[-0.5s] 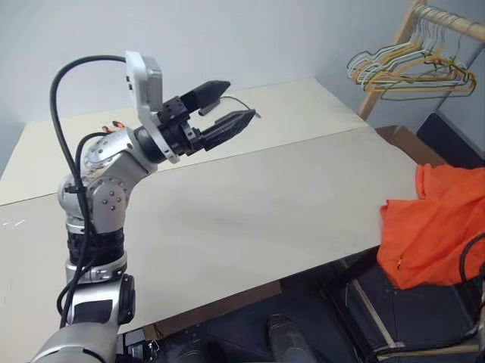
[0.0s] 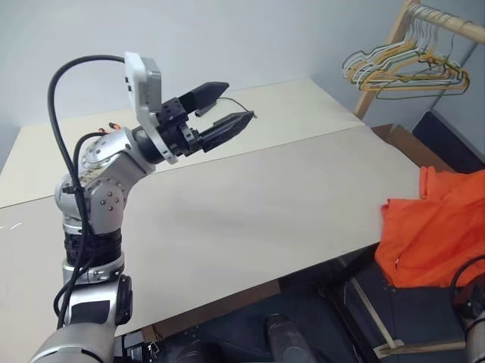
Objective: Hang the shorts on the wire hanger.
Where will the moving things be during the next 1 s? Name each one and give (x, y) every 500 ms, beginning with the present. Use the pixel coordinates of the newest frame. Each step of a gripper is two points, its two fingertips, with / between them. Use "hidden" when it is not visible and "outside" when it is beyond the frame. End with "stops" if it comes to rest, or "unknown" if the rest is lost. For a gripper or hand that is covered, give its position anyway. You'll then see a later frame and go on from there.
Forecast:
left gripper: (230, 85)/(255, 112) (206, 122)/(229, 150) (186, 167)/(206, 202)
right gripper: outside (421, 71)/(371, 96) (320, 138)/(300, 167)

